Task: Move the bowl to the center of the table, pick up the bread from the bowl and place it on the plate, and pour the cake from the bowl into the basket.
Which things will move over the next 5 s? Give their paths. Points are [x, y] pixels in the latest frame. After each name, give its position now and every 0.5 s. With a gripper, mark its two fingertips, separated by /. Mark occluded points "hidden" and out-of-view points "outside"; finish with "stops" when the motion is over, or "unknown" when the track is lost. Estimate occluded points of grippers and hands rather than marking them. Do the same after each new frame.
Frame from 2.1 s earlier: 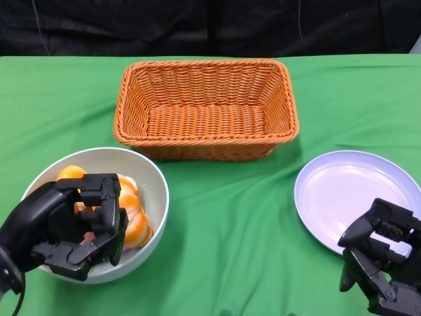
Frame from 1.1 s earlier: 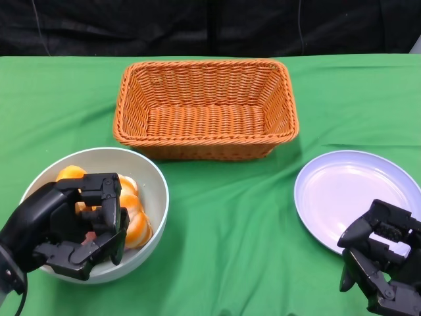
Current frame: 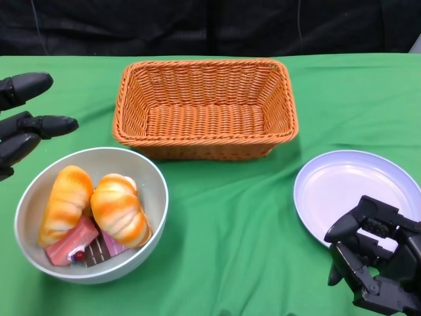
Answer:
grey bowl: [92, 215] [92, 215] [92, 215] [92, 215] [95, 216] [104, 217] [119, 223] [137, 231] [157, 235] [177, 238] [185, 241]
striped croissant: [121, 211] [121, 211] [121, 211] [121, 211] [124, 211] [132, 211] [147, 216] [164, 222] [183, 227] [202, 232] [210, 236]
ring-shaped bread: [66, 206] [66, 206] [66, 206] [66, 206] [68, 206] [76, 208] [91, 216] [108, 226] [127, 228] [146, 230] [155, 229]
left gripper: [38, 136]/[53, 80] [13, 131]/[9, 101] [11, 141]/[4, 114] [20, 149]/[15, 132] [31, 149]/[32, 144] [40, 142]/[53, 148] [47, 145]/[68, 158] [60, 152]/[84, 170] [75, 151]/[101, 169] [89, 149]/[119, 168] [105, 149]/[131, 167]
right gripper: [332, 245]/[326, 239] [331, 242]/[324, 236] [330, 241]/[324, 236] [329, 241]/[323, 236] [328, 241]/[321, 236] [328, 241]/[321, 235] [329, 239]/[322, 234] [329, 238]/[322, 233] [327, 239]/[319, 234] stops

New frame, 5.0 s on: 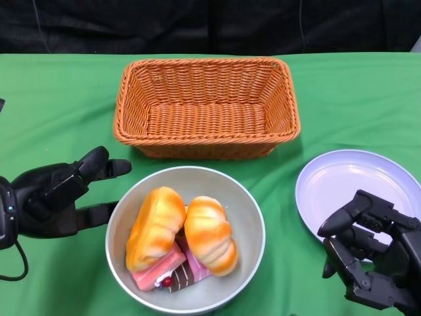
grey bowl: [185, 241] [195, 242] [191, 241] [191, 241] [191, 241] [191, 241] [191, 241] [191, 241] [190, 240] [188, 239] [187, 234]
striped croissant: [210, 236] [219, 240] [216, 238] [216, 238] [216, 238] [216, 238] [216, 238] [216, 238] [213, 239] [207, 240] [205, 233]
ring-shaped bread: [155, 229] [166, 226] [163, 224] [163, 224] [163, 224] [163, 224] [163, 224] [163, 224] [160, 224] [155, 224] [151, 225]
left gripper: [105, 149]/[131, 167] [111, 139]/[135, 150] [92, 134]/[108, 127] [78, 146]/[87, 127] [80, 164]/[89, 156] [69, 162]/[82, 158] [67, 160]/[77, 157] [67, 160]/[76, 157] [67, 161]/[76, 158] [68, 162]/[78, 159] [68, 163]/[80, 160]
right gripper: [326, 240]/[318, 234] [326, 240]/[319, 235] [328, 239]/[320, 233] [327, 238]/[316, 227] [319, 236]/[301, 210] [288, 232]/[264, 179] [230, 237]/[198, 177] [222, 249]/[182, 203] [225, 265]/[181, 218] [223, 282]/[179, 223] [219, 283]/[174, 221]

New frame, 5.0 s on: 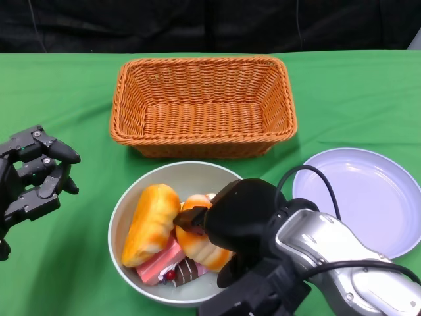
striped croissant: [205, 233] [204, 234] [201, 238] [200, 230] [198, 213] [204, 204] [224, 174] [262, 150] [311, 143] [352, 176] [363, 181]
left gripper: [68, 163]/[80, 160] [68, 164]/[81, 161] [70, 165]/[82, 163] [70, 167]/[84, 165] stops
right gripper: [219, 284]/[174, 221] [212, 276]/[176, 221] [202, 257]/[172, 223] [201, 249]/[170, 216] [202, 230]/[170, 196] [209, 219]/[178, 186] [232, 191]/[206, 148] [269, 167]/[248, 121] [315, 159]/[300, 117] [355, 189]/[341, 150] [365, 195]/[350, 158]

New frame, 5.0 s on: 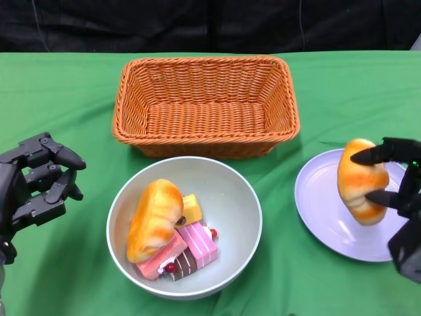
striped croissant: [363, 182] [351, 189] [345, 192] [342, 195] stops
left gripper: [74, 169]/[86, 167] [72, 169]/[83, 166] [72, 169]/[82, 166] [72, 169]/[82, 166] [72, 169]/[83, 167] [75, 171]/[86, 167] [79, 172]/[88, 168] [84, 172]/[85, 167] [88, 173]/[80, 166] [83, 171]/[77, 164] [78, 169]/[74, 163]
right gripper: [365, 196]/[351, 159] [354, 204]/[332, 171] [348, 208]/[323, 178] [347, 209]/[318, 172] [349, 207]/[313, 157] [288, 218]/[251, 161] [232, 228]/[192, 168] [195, 234]/[148, 182] [177, 233]/[128, 184] [178, 237]/[128, 191] [179, 241]/[128, 198]

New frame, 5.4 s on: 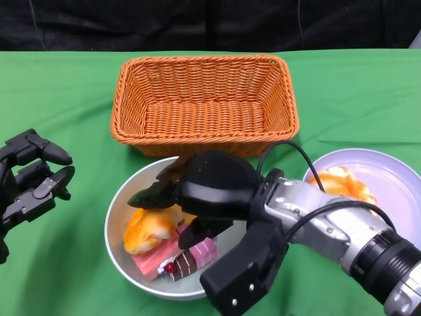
ring-shaped bread: [155, 219] [154, 220] [155, 215] [164, 190] [204, 164] [276, 165] [348, 165] [391, 171] [391, 185] [387, 201] [382, 218]
left gripper: [74, 168]/[72, 162] [64, 166]/[69, 162] [61, 166]/[70, 162] [66, 166]/[75, 159] [70, 165]/[77, 154] [69, 164]/[75, 147] [69, 162]/[72, 140] [69, 161]/[71, 136] stops
right gripper: [180, 244]/[128, 203] [171, 245]/[132, 212] [167, 239]/[135, 208] [175, 213]/[146, 174] [211, 190]/[188, 143] [274, 189]/[261, 143] [337, 188]/[334, 144] [376, 192]/[378, 151] [377, 204]/[379, 168] [374, 210]/[378, 160] [369, 216]/[377, 143]

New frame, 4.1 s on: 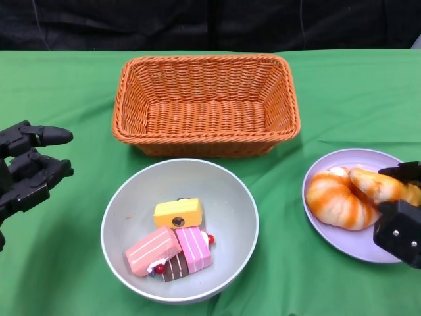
ring-shaped bread: [391, 188] [386, 205] [382, 222] stops
left gripper: [70, 162]/[72, 136] [70, 161]/[73, 136] [70, 161]/[74, 135] [79, 166]/[86, 137] [88, 171]/[97, 139] [87, 214]/[121, 164] [93, 259]/[146, 215] [103, 268]/[151, 248] [96, 272]/[142, 262] [89, 273]/[145, 260] [114, 265]/[160, 255]
right gripper: [378, 206]/[378, 172] [372, 212]/[378, 155] [367, 216]/[376, 140] [356, 200]/[354, 138] [346, 183]/[333, 137] [358, 167]/[346, 148] [369, 162]/[359, 152] [367, 164]/[358, 154] [363, 167]/[354, 157] [361, 171]/[352, 161] [359, 172]/[349, 163]

